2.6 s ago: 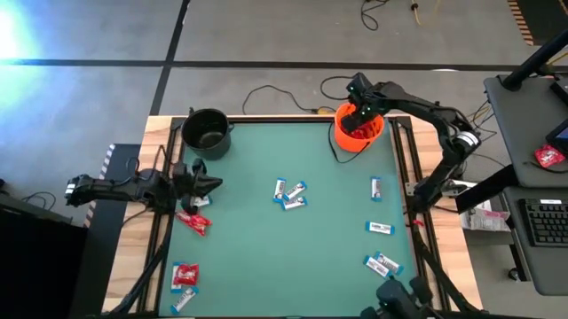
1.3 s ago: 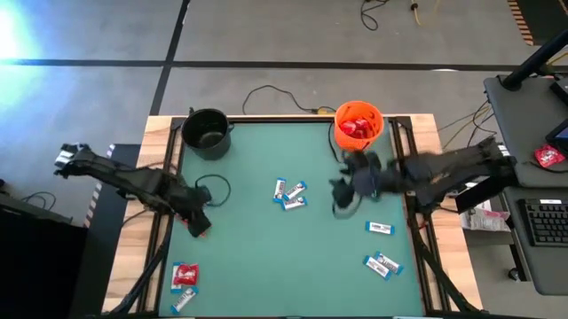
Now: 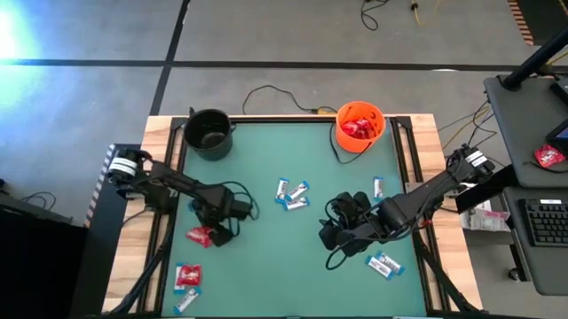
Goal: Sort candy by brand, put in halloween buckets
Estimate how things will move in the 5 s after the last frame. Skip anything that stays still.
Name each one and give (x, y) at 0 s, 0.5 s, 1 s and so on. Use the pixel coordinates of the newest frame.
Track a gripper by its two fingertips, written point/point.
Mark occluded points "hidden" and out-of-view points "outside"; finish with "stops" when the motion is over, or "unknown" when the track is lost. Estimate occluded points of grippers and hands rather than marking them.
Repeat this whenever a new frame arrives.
red candy packet: hidden hidden (294, 239) (298, 234) (296, 231) hidden hidden hidden hidden (358, 132) (358, 130)
red candy packet: (200, 236) hidden hidden (297, 254) (299, 258) (297, 258) (294, 259) stops
red candy packet: (189, 275) (201, 274) (212, 273) (212, 273) (212, 273) (208, 274) (203, 275) (201, 276) (201, 276) hidden hidden
blue and white candy bar: (201, 203) (209, 203) (217, 203) (217, 203) (217, 203) (214, 203) (211, 204) stops
blue and white candy bar: (296, 203) (304, 203) (311, 203) (311, 203) (311, 203) (308, 203) (304, 203) stops
blue and white candy bar: (297, 191) (304, 190) (311, 190) (311, 190) (311, 190) (309, 190) (306, 191) stops
blue and white candy bar: (282, 190) (289, 190) (296, 190) (296, 190) (296, 190) (294, 190) (291, 190) stops
robot's left gripper: (209, 227)/(215, 237) (239, 225)/(242, 238) (207, 225)/(212, 234) (269, 241)/(272, 249) (250, 248)/(254, 255) (239, 249)/(243, 257) (234, 250)/(237, 257) (233, 250)/(237, 256) (233, 253)/(237, 259) (233, 254)/(237, 260) (233, 259)/(236, 266)
robot's right gripper: (321, 220)/(331, 210) (322, 225)/(332, 213) (327, 239)/(335, 227) (314, 257)/(320, 243) (299, 240)/(306, 228) (290, 239)/(296, 230) (304, 224)/(304, 224) (347, 136)/(348, 136) (357, 127)/(359, 127) (326, 137)/(337, 130) (305, 254)/(305, 238)

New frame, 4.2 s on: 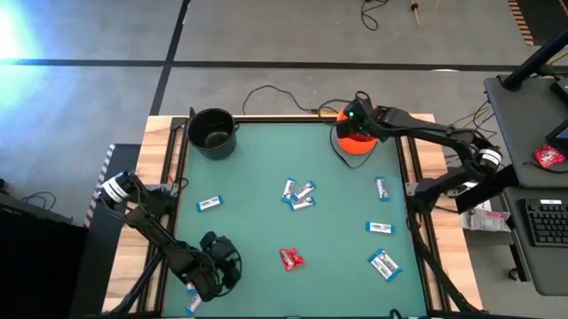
red candy packet: (291, 259) (291, 259) (291, 259) (290, 258) (318, 210) (346, 162) (362, 133) hidden (360, 129) stops
red candy packet: hidden hidden hidden hidden hidden hidden (204, 271) (206, 276) (222, 265) (267, 242) (268, 241)
robot's left gripper: (233, 254)/(237, 260) (234, 254)/(238, 261) (231, 265)/(234, 274) (239, 273)/(242, 281) (239, 270)/(243, 278) (240, 268)/(244, 276) (224, 263)/(229, 270) (198, 273)/(203, 281) (215, 265)/(219, 273) (261, 240)/(265, 249) (244, 250)/(246, 259)
robot's right gripper: (352, 123)/(359, 122) (308, 192)/(313, 178) (296, 263)/(296, 247) (288, 260)/(288, 251) (307, 197)/(307, 196) (357, 116)/(357, 116) (351, 114)/(359, 112) (324, 147)/(331, 140) (321, 221)/(323, 211) (302, 245)/(304, 234) (278, 246)/(282, 232)

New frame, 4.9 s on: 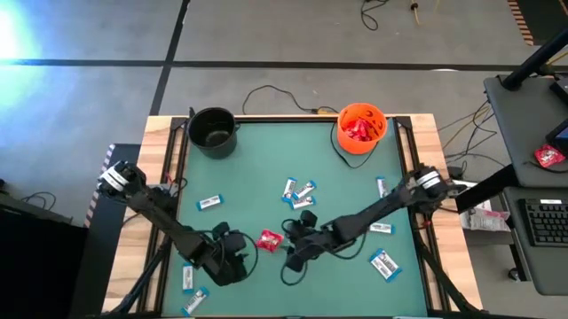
red candy packet: (269, 240) (266, 242) (264, 244) (298, 187) (343, 132) (360, 116) (357, 120) hidden (355, 129) stops
blue and white candy bar: (209, 203) (209, 203) (208, 203) hidden (209, 204) hidden (246, 203) (247, 202) stops
robot's left gripper: (245, 247)/(248, 256) (241, 250)/(243, 258) (236, 254)/(238, 262) (231, 217)/(235, 223) (209, 193)/(217, 200) (225, 199)/(232, 206) (257, 195)/(264, 203) (246, 194)/(249, 208) (247, 194)/(249, 209) (250, 198)/(252, 208) (252, 197)/(253, 203)
robot's right gripper: (281, 247)/(285, 233) (267, 251)/(270, 237) (267, 252)/(267, 247) (290, 208)/(290, 207) (349, 135)/(349, 134) (362, 121)/(362, 120) (360, 123)/(361, 123) (360, 123)/(368, 120) (360, 126)/(372, 120) (358, 127)/(368, 121) (354, 128)/(363, 122)

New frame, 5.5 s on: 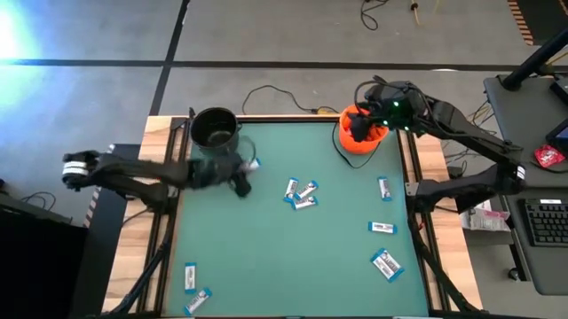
red candy packet: hidden (362, 132) (361, 131) (361, 129) (360, 128) (352, 128) stops
blue and white candy bar: (248, 167) hidden hidden hidden (222, 139) (216, 139) stops
blue and white candy bar: (305, 203) (305, 203) (305, 203) (305, 203) (304, 202) (286, 196) (280, 198) (280, 198) (280, 198) (282, 198) (280, 193)
blue and white candy bar: (306, 190) (306, 190) (306, 190) (306, 190) (301, 189) (283, 186) stops
blue and white candy bar: (291, 190) (291, 190) (291, 190) (291, 190) (288, 188) (276, 181) stops
robot's left gripper: (249, 161)/(252, 166) (211, 119)/(216, 122) (210, 123)/(217, 126) (236, 117)/(246, 126) (256, 165)/(263, 177) (247, 192)/(253, 203) (271, 190)/(275, 202) (284, 192)/(285, 203) (281, 198)/(282, 205) (284, 198)/(285, 205) (284, 194)/(285, 199)
robot's right gripper: (347, 114)/(355, 105) (327, 126)/(333, 116) (322, 176)/(323, 166) (314, 189)/(313, 179) (308, 202)/(307, 192) (287, 202)/(286, 192) (293, 199)/(290, 188) (325, 196)/(326, 184) (330, 197)/(332, 186) (332, 199)/(333, 188) (336, 198)/(337, 187)

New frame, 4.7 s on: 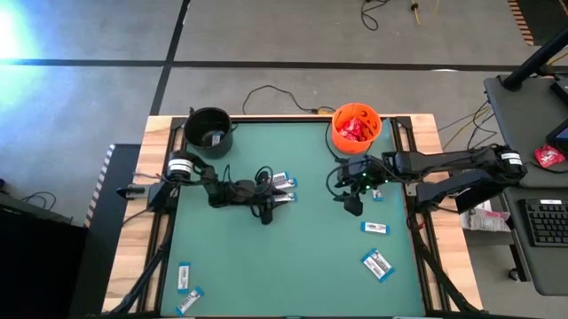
blue and white candy bar: (283, 198) (279, 190) (251, 147) hidden hidden (218, 136) stops
robot's left gripper: (284, 198)/(285, 204) (283, 189)/(284, 193) (250, 142)/(253, 146) (206, 117)/(211, 118) (206, 125)/(215, 128) (228, 118)/(240, 128) (268, 168)/(273, 183) (278, 175)/(282, 189) (282, 178)/(286, 192) (280, 175)/(284, 188) (285, 183)/(289, 195)
robot's right gripper: (333, 199)/(334, 188) (340, 196)/(341, 185) (340, 190)/(342, 178) (337, 188)/(340, 177) (341, 193)/(344, 182) stops

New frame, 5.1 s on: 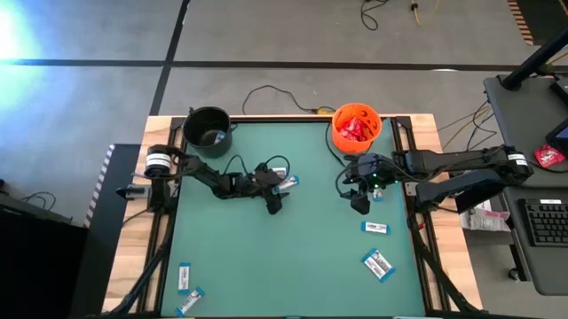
blue and white candy bar: (286, 183) (288, 183) (289, 183) (280, 171) (271, 159) hidden hidden hidden (211, 143) hidden hidden
robot's left gripper: (285, 183)/(289, 195) (287, 179)/(293, 190) (288, 179)/(293, 188) (289, 179)/(291, 183) (280, 161)/(283, 165) (213, 109)/(218, 112) (200, 123)/(205, 125) (203, 122)/(214, 126) (245, 135)/(251, 147) (273, 155)/(276, 171) (284, 162)/(286, 177)
robot's right gripper: (340, 195)/(342, 184) (341, 195)/(342, 184) (341, 195)/(342, 184) (341, 195)/(342, 184) (339, 190)/(341, 179) (330, 195)/(333, 184) (322, 191)/(323, 179) (324, 191)/(325, 179) (323, 187)/(324, 175) (329, 191)/(330, 179) (338, 188)/(340, 177)

